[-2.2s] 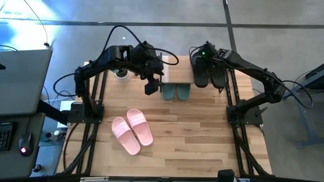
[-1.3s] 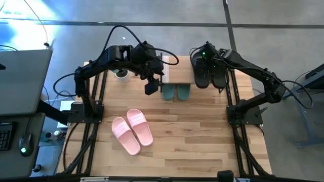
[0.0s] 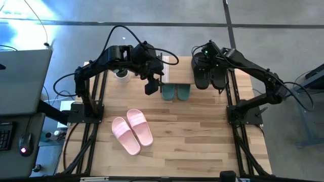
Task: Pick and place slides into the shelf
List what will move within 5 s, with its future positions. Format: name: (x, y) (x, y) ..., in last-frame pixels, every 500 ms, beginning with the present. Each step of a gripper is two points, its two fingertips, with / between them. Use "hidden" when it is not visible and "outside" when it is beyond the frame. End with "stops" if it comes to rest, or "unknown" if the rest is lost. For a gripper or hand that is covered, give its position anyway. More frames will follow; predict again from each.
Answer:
pink slide sandal: (140, 127) (140, 127) (140, 127) (140, 127) (140, 127) (140, 127) (140, 127) (140, 127) (141, 127) (146, 126) (152, 125)
robot's left gripper: (164, 76)/(165, 85) (164, 75)/(165, 85) (163, 79)/(164, 88) (173, 107)/(169, 115) (173, 110)/(175, 122) (155, 115)/(158, 126) (138, 121)/(141, 126) (138, 123)/(141, 128) (135, 119)/(139, 127) (135, 120)/(138, 126) (136, 122)/(136, 123)
robot's right gripper: (203, 66)/(203, 63) (205, 67)/(205, 63) (208, 72)/(210, 68) (222, 84)/(222, 80) (240, 94)/(240, 91) (244, 94)/(244, 90) stops

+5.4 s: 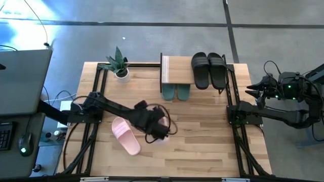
pink slide sandal: (157, 124) (191, 110) (200, 115) (197, 124) (189, 124) (193, 123) (195, 123) (196, 126) (195, 129) stops
robot's left gripper: (152, 116)/(152, 116) (189, 95)/(189, 95) (200, 100)/(200, 100) (199, 114)/(199, 114) (194, 115)/(194, 115) (197, 115)/(197, 116) (199, 113)/(198, 118) (202, 115)/(200, 122) (201, 122)/(198, 128) (197, 125)/(195, 132) (188, 121)/(188, 128)

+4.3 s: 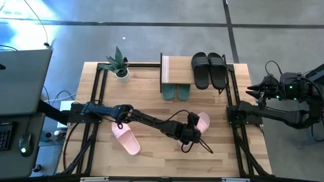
pink slide sandal: (194, 129) (194, 129) (194, 129) (194, 129) (194, 129) (194, 129) (194, 129) (194, 129) (194, 129) (197, 123) (205, 117)
robot's left gripper: (198, 123)/(195, 129) (195, 127)/(194, 134) (174, 114)/(175, 120) (160, 115)/(161, 117) (151, 103)/(151, 103) (157, 99)/(157, 99) (141, 105)/(141, 105) (139, 109)/(139, 109) stops
robot's right gripper: (245, 92)/(246, 89) (244, 94)/(245, 91) (234, 93)/(235, 90) (225, 93)/(225, 90) (216, 100)/(215, 97) (204, 114)/(204, 111) (206, 125)/(208, 123) (199, 134)/(202, 130) (198, 131)/(202, 126) (201, 123)/(202, 121) (209, 112)/(209, 112)

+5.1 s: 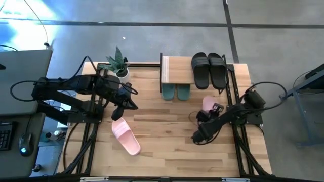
pink slide sandal: (208, 115) (212, 111) (212, 103) stops
robot's right gripper: (213, 111)/(213, 111) (217, 103)/(217, 103) (214, 99)/(214, 99) (214, 98)/(214, 98) (213, 99)/(214, 98) (213, 100)/(214, 97) (212, 101)/(214, 98) (209, 103)/(211, 100) (211, 112)/(213, 108) (212, 136)/(213, 136) (207, 133)/(207, 133)

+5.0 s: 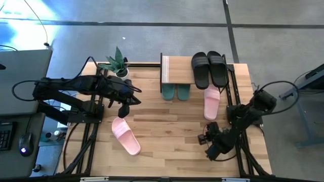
pink slide sandal: (212, 102) (212, 102) (212, 98) (213, 93) (213, 88) (214, 85) stops
robot's left gripper: (141, 103)/(141, 103) (141, 103)/(141, 103) (141, 103)/(141, 103) (141, 103)/(141, 103) (141, 103)/(141, 103) (141, 103)/(141, 103) (141, 103)/(141, 103) (141, 103)/(141, 103) (141, 103)/(141, 103) (141, 104)/(141, 104) (141, 117)/(141, 117)
robot's right gripper: (207, 133)/(207, 133) (207, 126)/(207, 126) (207, 118)/(207, 118) (209, 111)/(209, 111) (207, 105)/(207, 105) (208, 102)/(208, 102) (208, 99)/(208, 99) (208, 98)/(208, 98) (207, 100)/(207, 100) (202, 103)/(202, 103) (190, 102)/(190, 102)

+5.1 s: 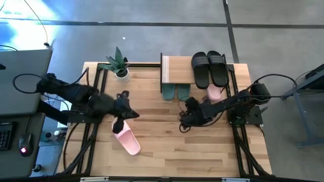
robot's left gripper: (140, 116)/(140, 117) (135, 129)/(135, 129) (136, 143)/(136, 143) (136, 154)/(137, 155) (133, 150)/(139, 158) (135, 152)/(140, 159) (133, 147)/(137, 153) (133, 146)/(136, 151) stops
robot's right gripper: (190, 103)/(190, 103) (194, 110)/(194, 110) (199, 117)/(199, 117) (199, 117)/(199, 117) (198, 117)/(198, 117) (198, 117)/(198, 117) (198, 119)/(198, 119) stops

